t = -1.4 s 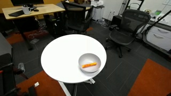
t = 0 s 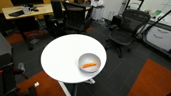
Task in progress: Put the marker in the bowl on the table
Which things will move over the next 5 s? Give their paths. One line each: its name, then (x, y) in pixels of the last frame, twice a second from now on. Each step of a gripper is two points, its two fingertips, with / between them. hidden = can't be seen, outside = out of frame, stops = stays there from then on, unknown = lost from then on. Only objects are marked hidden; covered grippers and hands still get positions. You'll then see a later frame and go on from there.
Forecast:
orange marker: (89, 65) (89, 65) (89, 65) (89, 65) (89, 65) (89, 65) (89, 65) (89, 65) (88, 64) (88, 64) (85, 54)
gripper: (63, 27)/(60, 21) (76, 46)/(73, 38) (85, 59)/(82, 50) (87, 64)/(84, 54) (87, 64)/(85, 55) (90, 66)/(87, 57) (93, 69)/(89, 60) (93, 70)/(90, 63) (93, 68)/(92, 66) (91, 66)/(91, 64) (89, 57)/(89, 55)

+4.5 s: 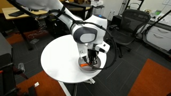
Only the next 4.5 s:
orange marker: (88, 64) (85, 53) (78, 48) (69, 46) (61, 43) (61, 48) (62, 53) (63, 57) stops
gripper: (91, 66)/(90, 64) (89, 56)/(89, 54) (80, 40)/(80, 39) (64, 37)/(64, 36) (64, 44)/(64, 43) (65, 55)/(65, 53) (64, 59)/(65, 58) (64, 61)/(65, 56) (62, 60)/(64, 52) (59, 52)/(60, 43)

